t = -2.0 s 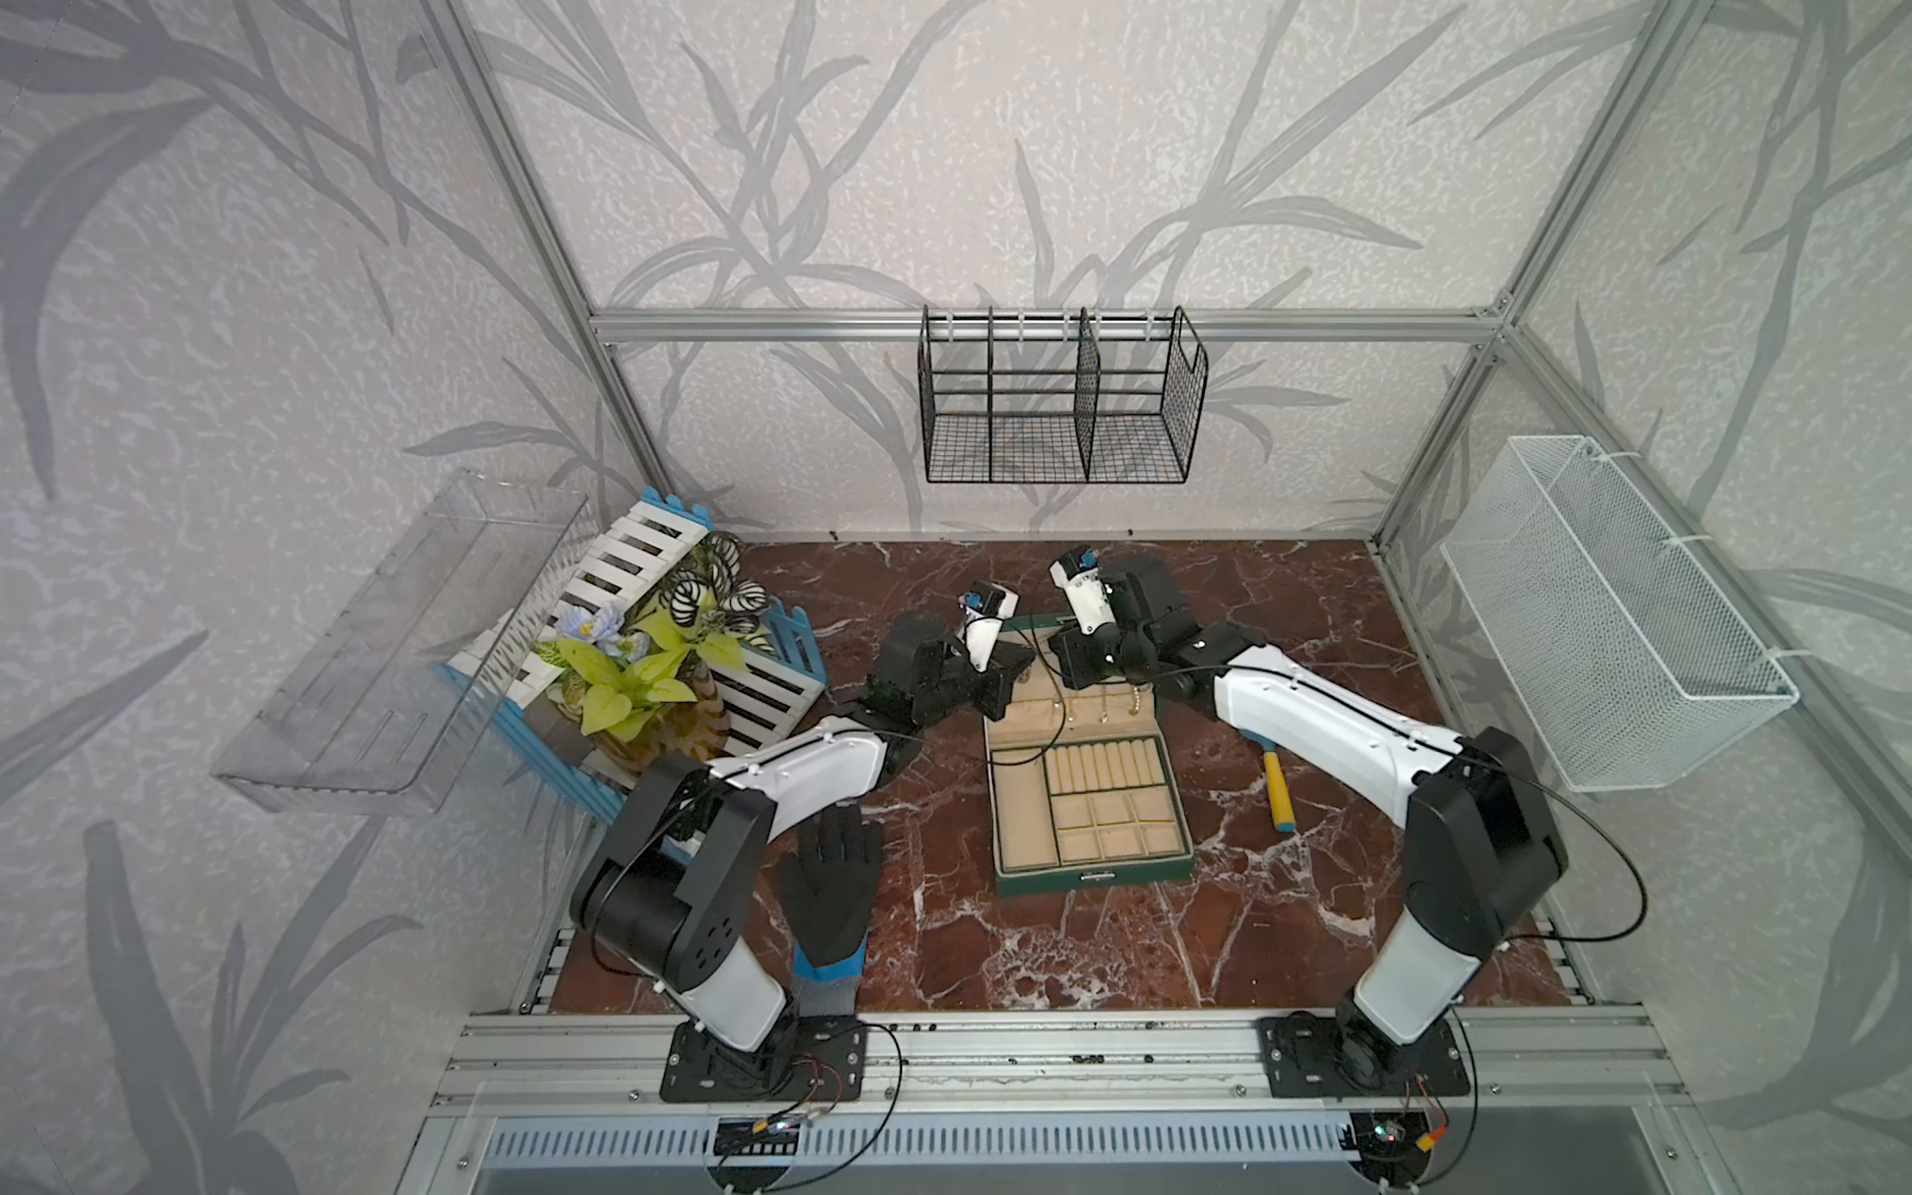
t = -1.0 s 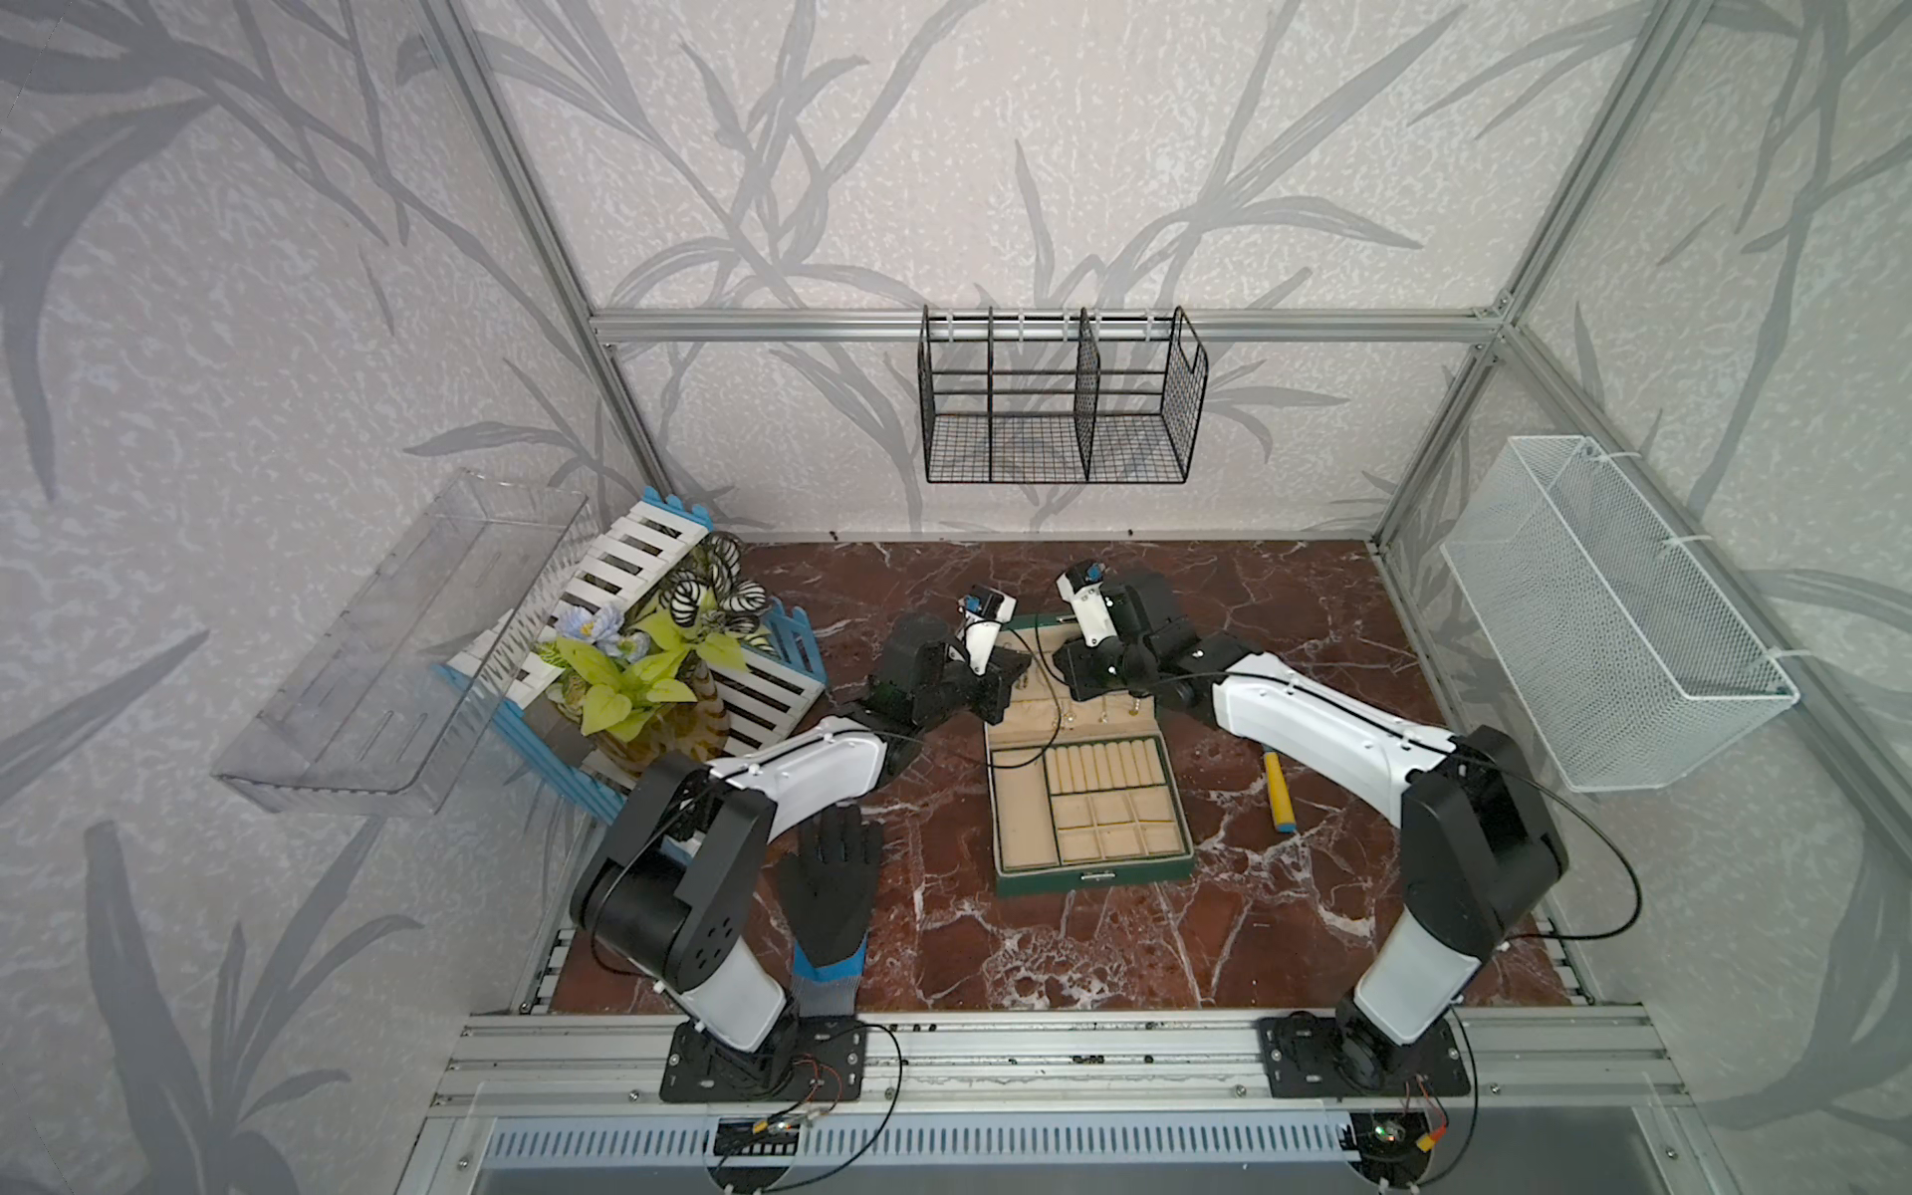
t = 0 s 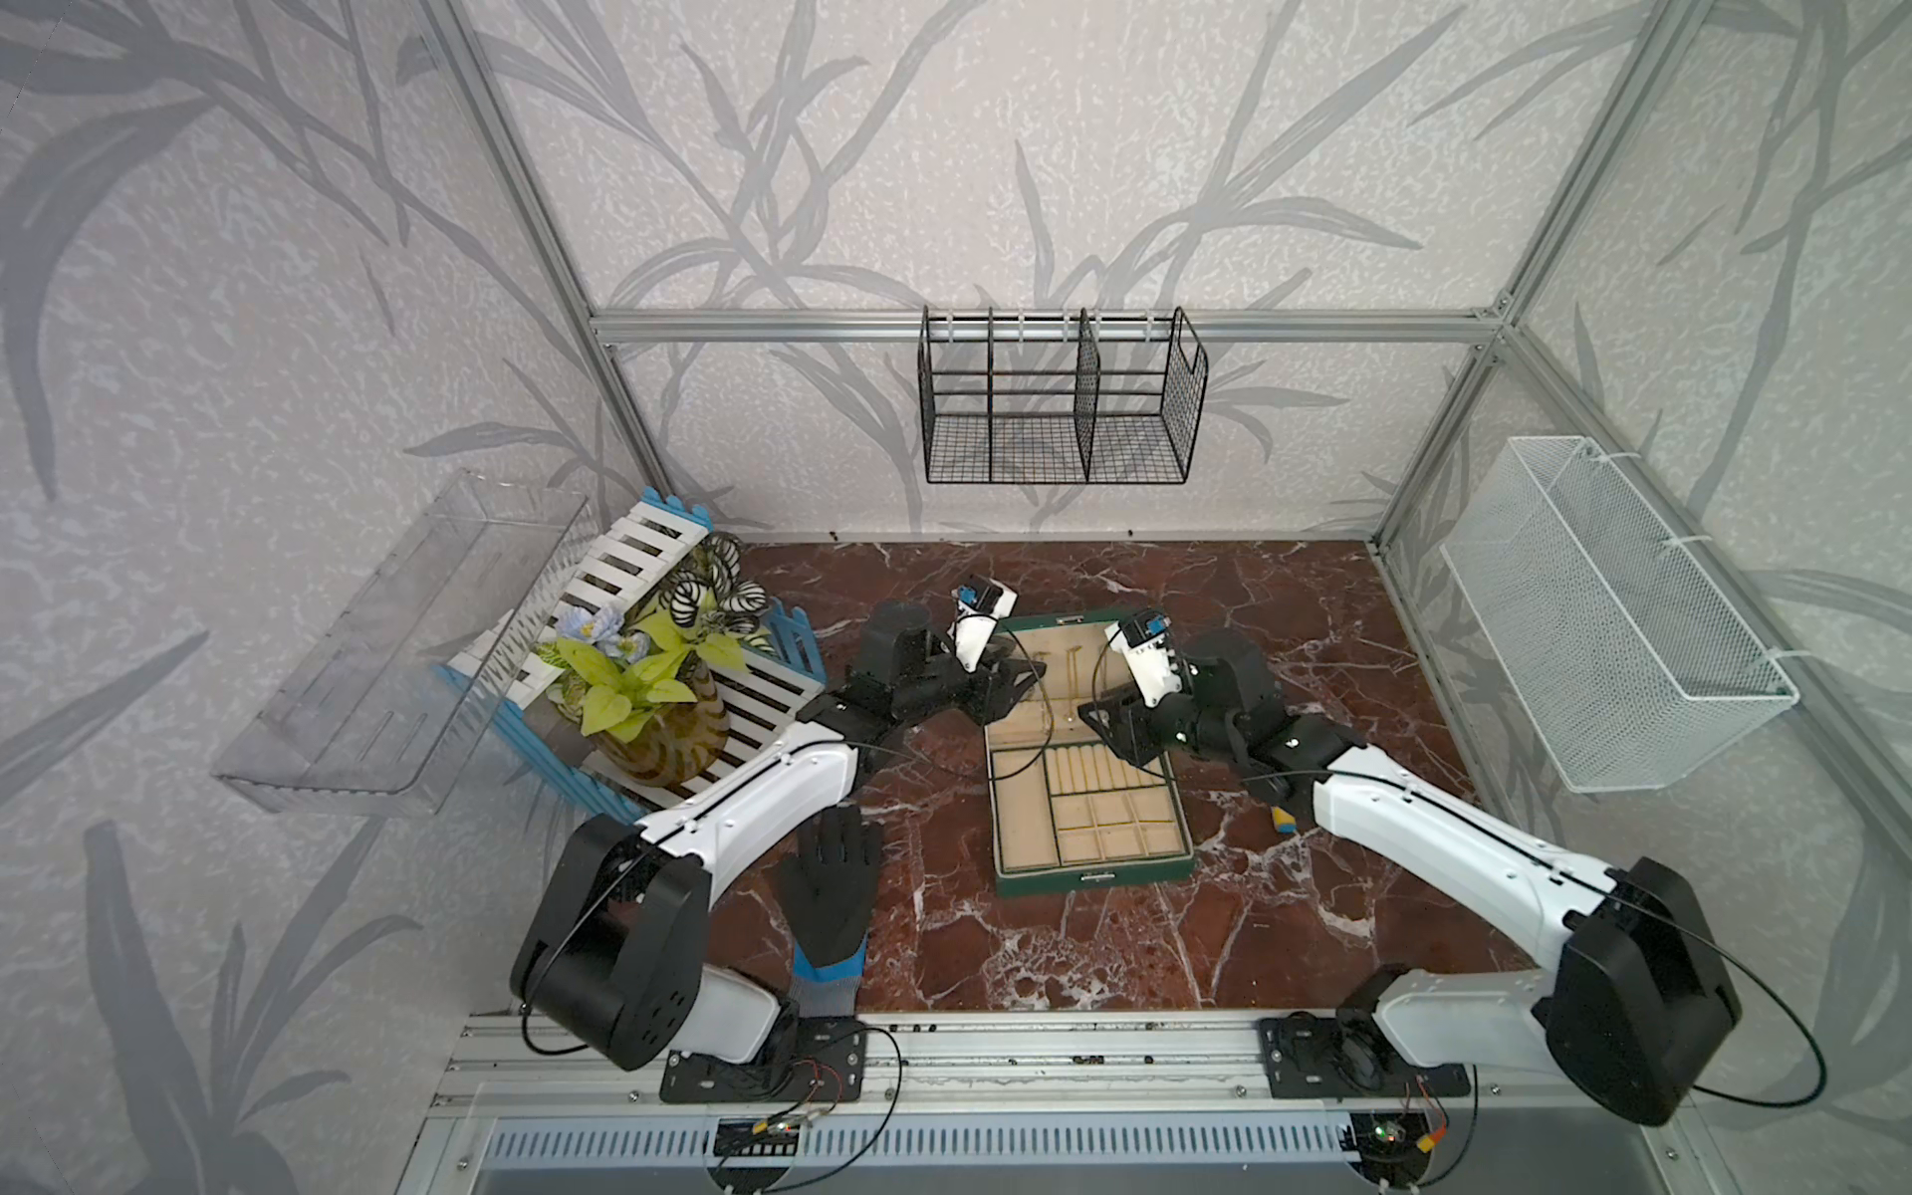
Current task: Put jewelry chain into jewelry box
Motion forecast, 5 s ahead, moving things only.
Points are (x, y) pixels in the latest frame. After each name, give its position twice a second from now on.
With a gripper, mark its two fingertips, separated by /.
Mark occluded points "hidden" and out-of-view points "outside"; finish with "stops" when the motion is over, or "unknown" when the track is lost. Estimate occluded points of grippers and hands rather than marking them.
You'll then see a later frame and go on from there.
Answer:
robot's left gripper: (1013, 645)/(1042, 668) (1013, 583)/(1063, 644) (1007, 603)/(1043, 659) (1012, 606)/(1044, 656) (1021, 610)/(1049, 653) (1026, 611)/(1046, 644) (1023, 618)/(1035, 646) (1021, 618)/(1035, 650) (1022, 623)/(1044, 656) (1007, 713)/(1018, 732) (999, 706)/(1009, 726)
robot's right gripper: (1080, 711)/(1103, 697) (1078, 720)/(1105, 702) (1078, 724)/(1109, 705) (1079, 727)/(1110, 707) (1083, 732)/(1114, 713) (1086, 732)/(1118, 713) (1094, 730)/(1127, 712) (1101, 727)/(1136, 709) (1106, 729)/(1142, 717) (1093, 733)/(1126, 727) (1089, 739)/(1121, 734)

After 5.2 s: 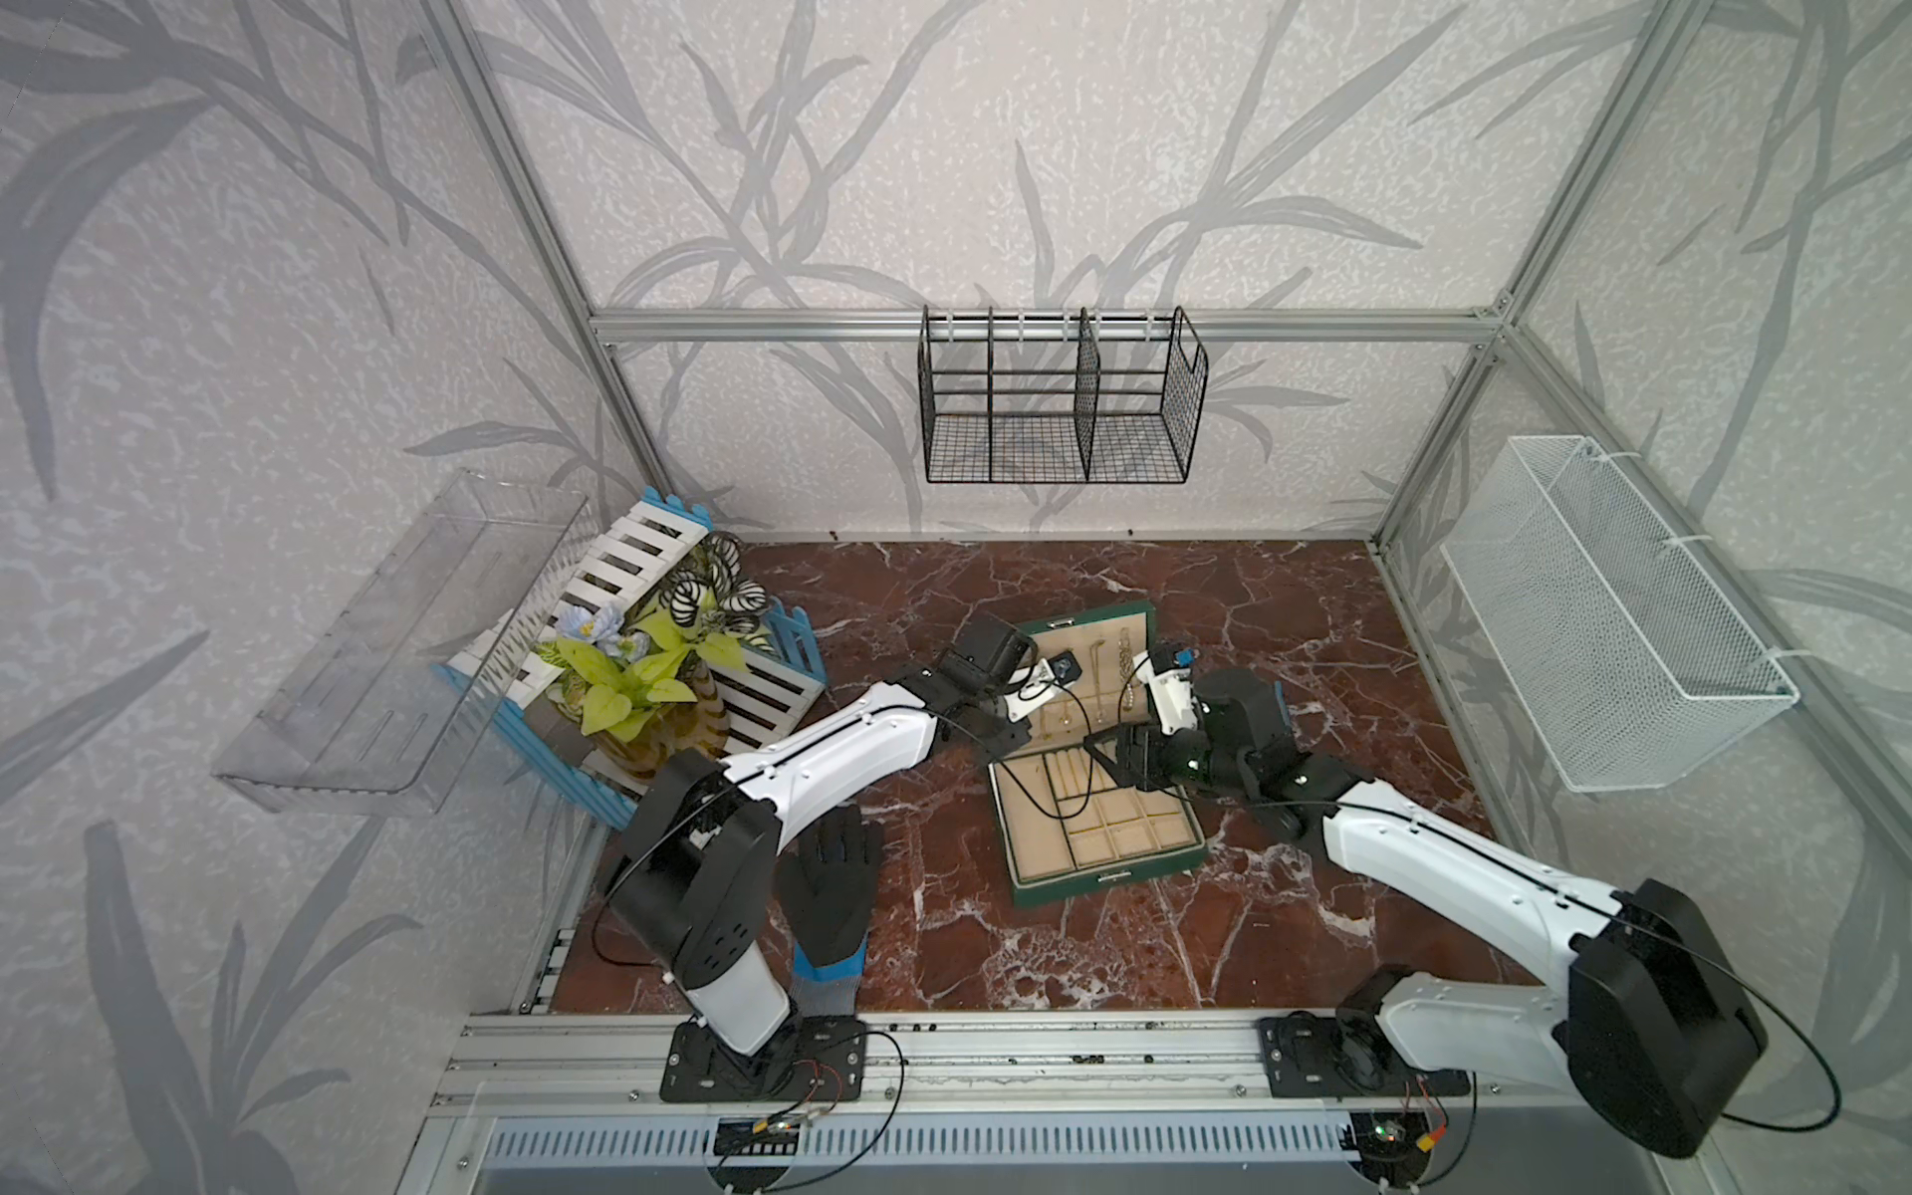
robot's right gripper: (1086, 742)/(1118, 737) (1083, 738)/(1115, 733) (1069, 731)/(1079, 732) (1034, 696)/(1044, 698) (1044, 697)/(1058, 700) (1105, 708)/(1121, 713) (1116, 716)/(1132, 722) (1115, 721)/(1132, 726) (1074, 718)/(1089, 722) (1035, 699)/(1044, 701) (1025, 698)/(1033, 700)

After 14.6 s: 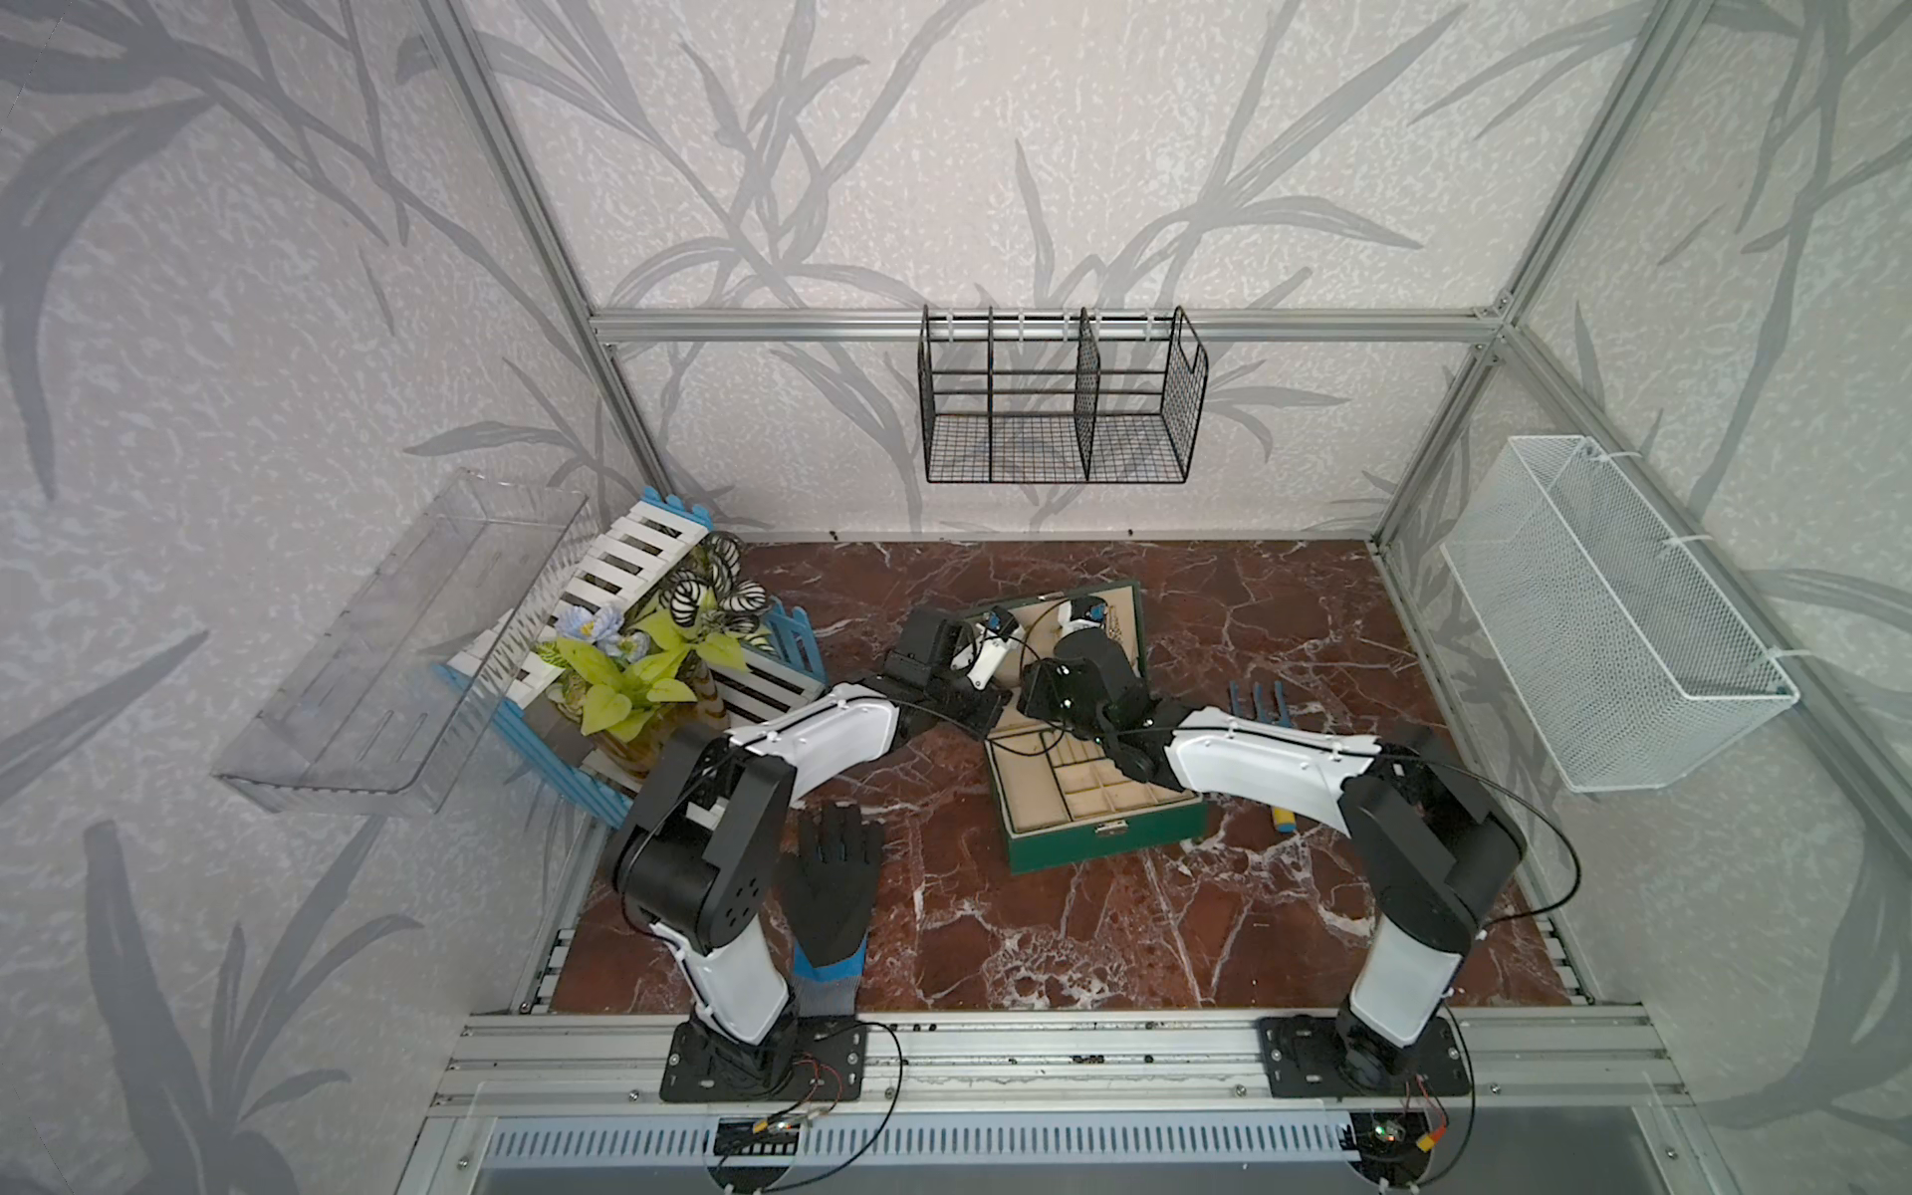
green jewelry box: (1081, 729) (1087, 741) (1087, 741) (1087, 741) (1087, 741) (1087, 759) (1099, 786) stops
thin jewelry chain: hidden hidden hidden (1040, 660) (1040, 660) (1061, 669) (1075, 690) (1075, 690) hidden hidden hidden
robot's left gripper: (1010, 698)/(1010, 698) (1025, 693)/(1039, 704) (980, 700)/(1003, 701) (986, 731)/(1027, 719) (975, 797)/(1027, 787) (990, 799)/(1001, 800) (990, 791)/(1019, 799) (1012, 707)/(1030, 714) (1050, 701)/(1060, 706) stops
robot's right gripper: (1026, 668)/(1029, 669) (1040, 685)/(1067, 691) (1032, 677)/(1053, 681) (1065, 678)/(1088, 673) (1084, 699)/(1108, 689) (1102, 718)/(1122, 701) (1097, 747)/(1114, 727) (1118, 743)/(1135, 725) stops

